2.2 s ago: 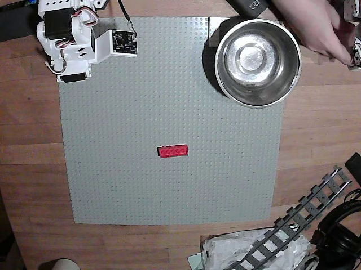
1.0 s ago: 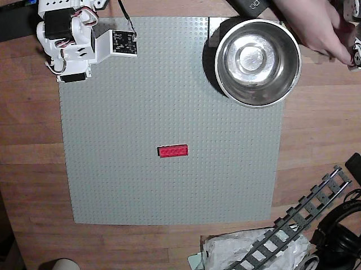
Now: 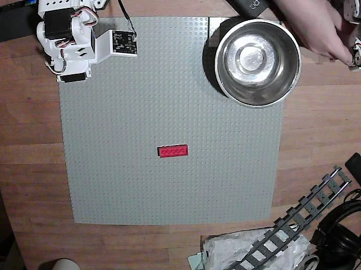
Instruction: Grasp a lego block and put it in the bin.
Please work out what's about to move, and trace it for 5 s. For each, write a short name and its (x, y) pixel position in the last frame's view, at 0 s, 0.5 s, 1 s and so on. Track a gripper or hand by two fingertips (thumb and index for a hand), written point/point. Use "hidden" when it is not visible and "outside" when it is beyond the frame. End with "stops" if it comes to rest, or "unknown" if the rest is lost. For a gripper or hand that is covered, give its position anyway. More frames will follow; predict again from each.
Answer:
white robot gripper: (80, 76)/(80, 72) (80, 76)/(80, 72) (81, 84)/(81, 79) (88, 113)/(88, 109) (120, 146)/(119, 142) (164, 165)/(162, 159) (181, 173)/(177, 158) (181, 170)/(178, 145) (176, 164)/(175, 137) (174, 159)/(173, 136) (175, 155)/(173, 138)

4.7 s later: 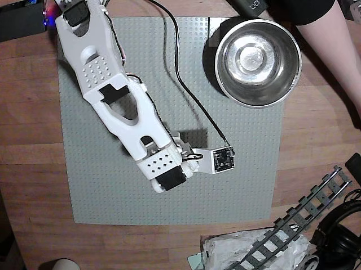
red lego brick: hidden (175, 146) (177, 150) hidden hidden hidden hidden hidden (243, 72) (243, 78) (243, 80)
shiny metal bowl: (258, 63) (258, 63) (258, 63) (258, 63) (258, 63) (258, 63) (258, 64) (258, 67) (259, 69) (258, 77) (258, 79)
white robot gripper: (174, 157)/(173, 136) (175, 153)/(174, 139) (177, 157)/(175, 143) (192, 156)/(190, 143) (213, 139)/(209, 126) (240, 96)/(234, 85) (250, 80)/(242, 69) (249, 82)/(239, 69) (248, 84)/(235, 70) (238, 114)/(227, 95) (191, 147)/(185, 126)

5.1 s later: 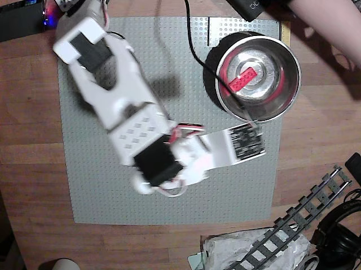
red lego brick: (243, 80) (243, 80) (243, 80) (243, 80) (243, 80) (243, 80) (243, 80) (243, 68) (241, 60) stops
shiny metal bowl: (258, 79) (258, 79) (258, 79) (258, 79) (258, 79) (258, 79) (258, 79) (258, 67) (257, 59) stops
white robot gripper: (179, 154)/(175, 132) (135, 139)/(132, 124) (99, 120)/(98, 111) (81, 98)/(81, 93) (81, 81)/(80, 77) (80, 77)/(80, 73) stops
human hand: outside outside outside (359, 76)/(359, 56) (354, 66)/(353, 45) (340, 59)/(340, 44) (284, 39)/(289, 47) (262, 21)/(268, 35) (261, 13)/(267, 26) outside outside

